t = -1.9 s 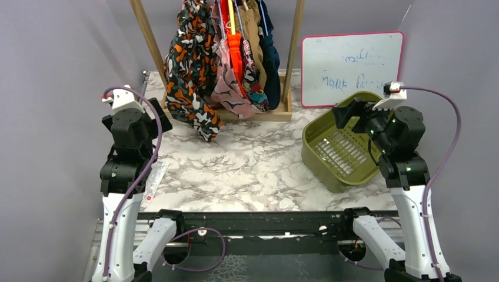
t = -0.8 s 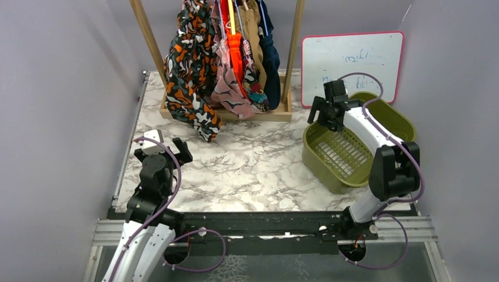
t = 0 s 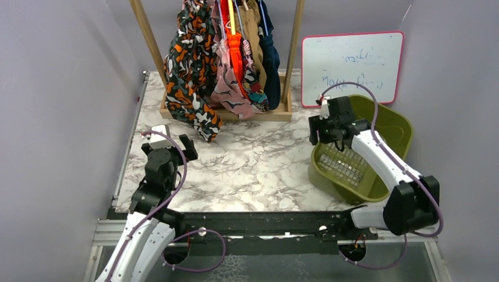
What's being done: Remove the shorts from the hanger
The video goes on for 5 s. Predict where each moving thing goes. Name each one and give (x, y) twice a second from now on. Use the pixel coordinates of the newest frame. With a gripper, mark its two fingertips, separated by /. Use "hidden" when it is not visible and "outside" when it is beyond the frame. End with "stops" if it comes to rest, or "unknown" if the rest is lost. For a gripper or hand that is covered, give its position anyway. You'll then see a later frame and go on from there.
green plastic basket: (360, 149) (361, 143) (362, 143) (362, 147) (363, 150) (366, 150) (380, 152) stops
robot's right gripper: (312, 140)/(326, 137) (311, 141)/(322, 131) (319, 138)/(331, 128) (320, 128)/(335, 116) (305, 124)/(318, 116) (280, 164)/(296, 159) (306, 158)/(329, 160) (289, 148)/(309, 148) (271, 120)/(288, 118) (273, 61)/(292, 60) (260, 44)/(272, 43)

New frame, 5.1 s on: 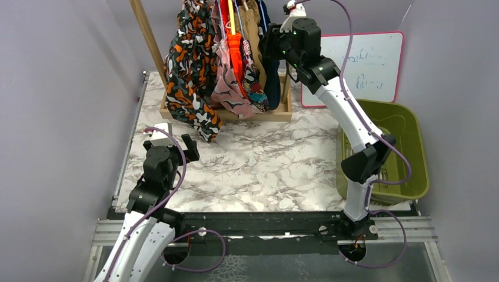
navy blue shorts: (268, 59) (269, 58) (270, 57) (274, 51) (283, 64) (305, 109) (312, 152) (297, 177) (281, 178) (272, 176) (269, 177)
light blue wire hanger: (260, 8) (262, 7) (263, 7) (272, 6) (284, 29) (321, 75) (320, 125) (296, 163) (265, 153) (253, 152) (250, 158)
robot's left gripper: (170, 145)/(195, 141) (172, 145)/(196, 141) (172, 145)/(196, 141) (172, 145)/(196, 141) (172, 145)/(196, 141) (175, 144)/(199, 142) (175, 145)/(199, 143) (173, 145)/(197, 143) (176, 145)/(200, 145) (171, 143)/(195, 141) (192, 139)/(211, 144)
robot's right gripper: (258, 44)/(269, 43) (266, 42)/(267, 42) (268, 40)/(270, 40) (275, 33)/(277, 33) (288, 55)/(290, 55) (327, 111)/(329, 111) (327, 163)/(329, 163) (315, 194)/(316, 193) (288, 171)/(289, 171) (278, 170)/(278, 169) (277, 175)/(278, 174)

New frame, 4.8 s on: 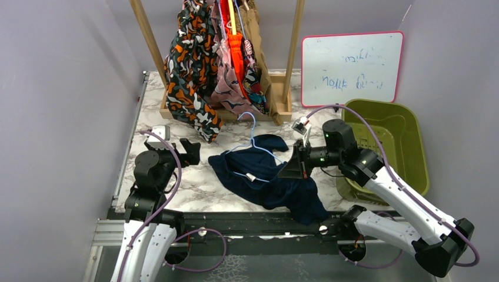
navy blue shorts: (269, 176) (268, 177) (268, 178) (266, 178) (266, 178) (267, 176) (250, 171) (244, 173) (244, 174) (248, 170) (248, 172)
light blue wire hanger: (251, 157) (248, 160) (247, 163) (245, 165) (243, 165) (239, 156) (225, 146) (222, 150) (225, 153) (235, 148) (240, 151)
robot's left gripper: (177, 143)/(200, 143) (209, 134)/(223, 143) (216, 137)/(229, 145) (235, 142)/(246, 149) (242, 134)/(247, 136) (240, 129)/(240, 130) (219, 112)/(219, 112) (221, 122)/(221, 123) (227, 129)/(228, 129) (225, 132)/(225, 132) (225, 136)/(225, 136)
robot's right gripper: (278, 174)/(279, 173) (276, 177)/(277, 176) (276, 181)/(277, 180) (272, 181)/(272, 180) (270, 178)/(270, 177) (267, 169)/(268, 168) (258, 136)/(267, 129) (257, 146)/(270, 139) (259, 146)/(263, 145) (275, 135)/(275, 135) (284, 139)/(284, 139)

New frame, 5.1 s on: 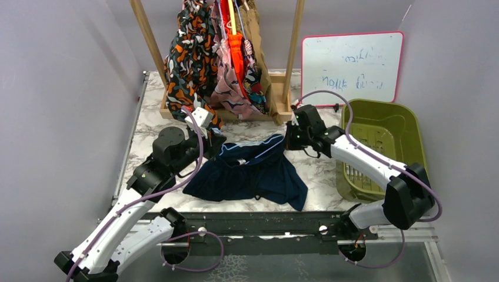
light blue wire hanger: (241, 152) (240, 157) (239, 162) (241, 166) (241, 167) (244, 160) (265, 126) (290, 101) (316, 77) (325, 66) (308, 63)
robot's left gripper: (225, 136)/(226, 137) (224, 136)/(224, 136) (225, 142)/(225, 142) (230, 146)/(230, 146) (229, 146)/(230, 146) (206, 135)/(228, 146) (204, 136)/(226, 145) (202, 136)/(225, 143) (202, 136)/(225, 143) stops
robot's right gripper: (283, 145)/(283, 145) (285, 143)/(299, 138) (283, 147)/(289, 132) (279, 167)/(278, 155) (278, 169)/(278, 169) (289, 167)/(289, 167) (308, 153)/(308, 153) (327, 137)/(327, 137) (337, 126)/(337, 126) (342, 120)/(342, 120) (312, 114)/(313, 114)

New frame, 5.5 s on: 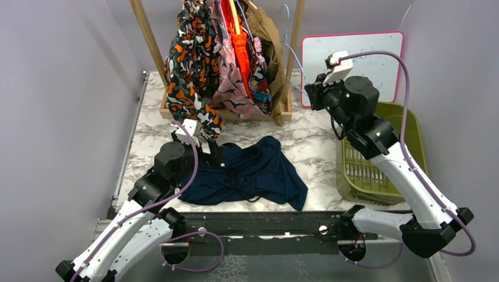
navy blue shorts: (244, 176) (244, 176) (244, 176) (244, 176) (244, 176) (244, 176) (244, 176) (244, 177) (244, 177) (246, 180) (260, 180)
light blue wire hanger: (290, 61) (291, 41) (290, 23) (285, 21) (282, 26) (281, 29) (282, 29) (283, 30) stops
robot's left gripper: (201, 141)/(224, 147) (200, 141)/(223, 146) (200, 141)/(224, 147) (199, 144)/(222, 150) (199, 149)/(222, 154) (193, 147)/(217, 151) (183, 145)/(208, 146) (181, 145)/(206, 145) (176, 145)/(201, 143) stops
robot's right gripper: (307, 85)/(307, 85) (312, 68)/(312, 68) (306, 47)/(307, 47) (298, 46)/(298, 46) (292, 66)/(314, 59) (305, 111)/(326, 104) (278, 169)/(286, 154) (249, 188)/(252, 164) (224, 171)/(226, 148) (228, 174)/(229, 165) (248, 178)/(248, 177)

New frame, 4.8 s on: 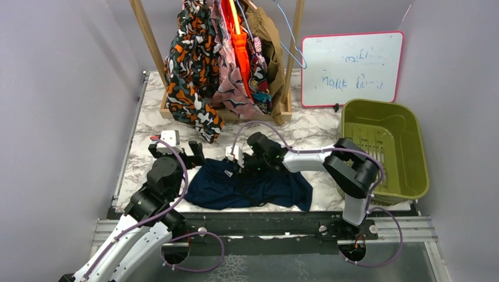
navy blue shorts: (249, 184) (275, 174) (284, 174) (283, 177) (281, 176) (278, 173) (289, 154) (339, 122) (387, 102) (385, 125) (382, 138)
robot's right gripper: (237, 176)/(237, 175) (258, 155)/(258, 154) (274, 151)/(275, 150) (280, 180)/(298, 175) (275, 186)/(296, 181) (276, 173)/(281, 173) (288, 156)/(292, 155) (336, 117)/(341, 118) (385, 99)/(390, 101) (370, 135)/(373, 138) (366, 137)/(369, 140)

